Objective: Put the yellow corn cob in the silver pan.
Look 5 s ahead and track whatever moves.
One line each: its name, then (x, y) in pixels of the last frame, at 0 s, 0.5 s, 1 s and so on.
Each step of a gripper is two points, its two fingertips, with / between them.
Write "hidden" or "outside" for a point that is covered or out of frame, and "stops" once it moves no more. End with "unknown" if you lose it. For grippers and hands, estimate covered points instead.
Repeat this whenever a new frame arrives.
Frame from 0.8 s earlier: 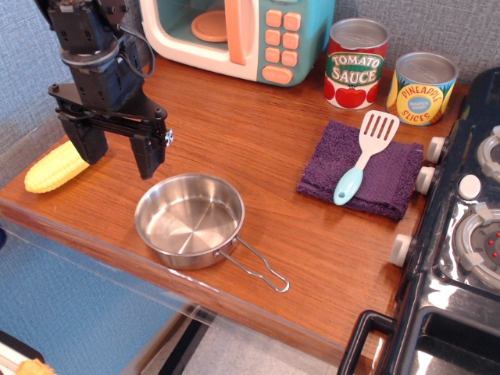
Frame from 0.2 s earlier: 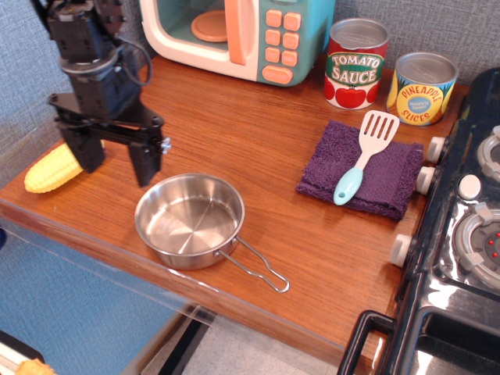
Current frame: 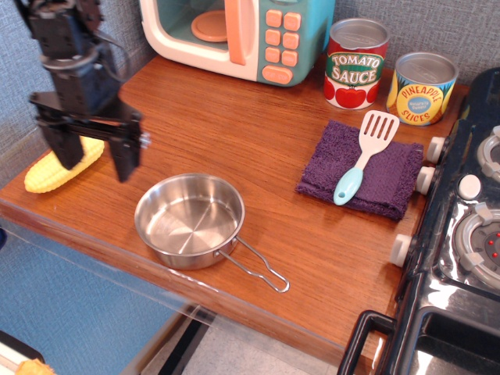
yellow corn cob: (64, 163) (68, 163) (76, 164) (88, 166) (104, 169) (145, 166) (186, 162) (197, 204) (195, 214) stops
black robot gripper: (72, 166)/(125, 179) (55, 162)/(98, 177) (54, 159)/(91, 178) (75, 160)/(109, 184) (94, 163)/(125, 185) (135, 160)/(167, 184) (175, 156)/(209, 183) (184, 169)/(221, 195) (152, 155)/(192, 179) (121, 147)/(162, 169) (107, 147)/(148, 167)

